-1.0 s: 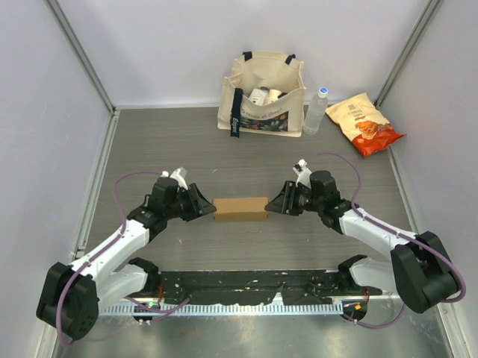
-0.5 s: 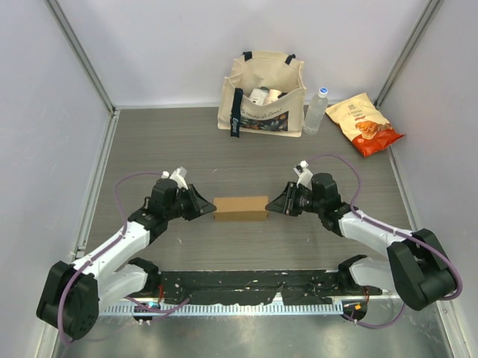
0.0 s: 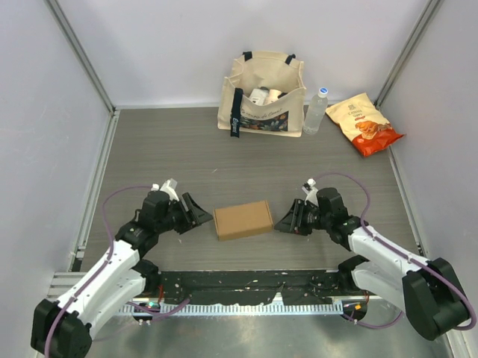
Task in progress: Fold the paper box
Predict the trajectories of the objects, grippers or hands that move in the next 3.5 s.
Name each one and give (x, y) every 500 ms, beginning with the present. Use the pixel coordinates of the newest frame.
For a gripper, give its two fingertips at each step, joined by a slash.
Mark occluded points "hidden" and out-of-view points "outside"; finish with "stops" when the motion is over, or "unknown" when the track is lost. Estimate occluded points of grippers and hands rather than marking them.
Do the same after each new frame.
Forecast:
brown cardboard box: (243, 220) (243, 222) (255, 219) (300, 201) (337, 207) (353, 216) (355, 221) (355, 222)
robot's left gripper: (201, 222)/(211, 216) (201, 223)/(213, 215) (220, 222)/(227, 218) (268, 195)/(273, 192) (318, 206)/(322, 203) (328, 218)/(333, 215) (321, 227)/(334, 221) (292, 207)/(308, 207)
robot's right gripper: (275, 227)/(280, 229) (273, 224)/(284, 228) (267, 218)/(274, 220) (312, 199)/(319, 206) (369, 206)/(375, 217) (380, 208)/(389, 223) (376, 205)/(392, 228) (342, 172)/(364, 189)

